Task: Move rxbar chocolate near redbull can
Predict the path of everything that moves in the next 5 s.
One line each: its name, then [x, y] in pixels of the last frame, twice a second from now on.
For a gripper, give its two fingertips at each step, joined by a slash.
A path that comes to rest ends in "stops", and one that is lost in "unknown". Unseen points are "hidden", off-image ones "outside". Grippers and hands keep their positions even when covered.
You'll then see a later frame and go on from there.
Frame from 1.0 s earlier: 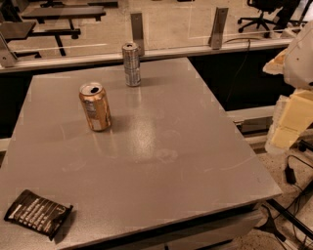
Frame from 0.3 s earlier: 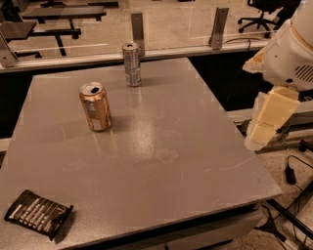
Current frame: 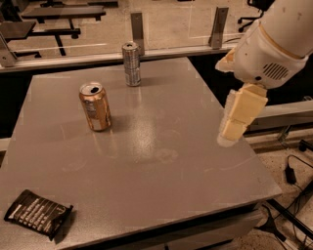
robot gripper: [224, 144]/[217, 67] [186, 152]/[181, 74] [151, 165]/[151, 85] [118, 179]/[123, 97] [96, 189]/[105, 107] [80, 208]/[89, 125] [66, 230]/[72, 145] [55, 242]/[58, 162] [45, 248]/[47, 174] [44, 245]/[45, 184] [43, 232]/[44, 201]

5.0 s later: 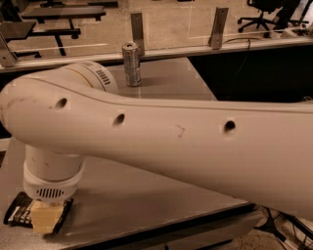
black chocolate rxbar: [38, 212] [36, 210] [46, 200] [64, 181] [91, 156] [113, 136] [135, 109] [141, 92] [144, 82] [146, 84] [147, 86]
robot gripper: [43, 232]/[44, 201] [44, 226]/[44, 208] [54, 214]/[55, 197] [73, 194]/[74, 178] [99, 168]/[101, 154] [120, 147]/[123, 134] [143, 119]/[145, 106] [147, 100]/[149, 89] [149, 89]/[151, 79] [150, 91]/[152, 82] [151, 93]/[153, 84]

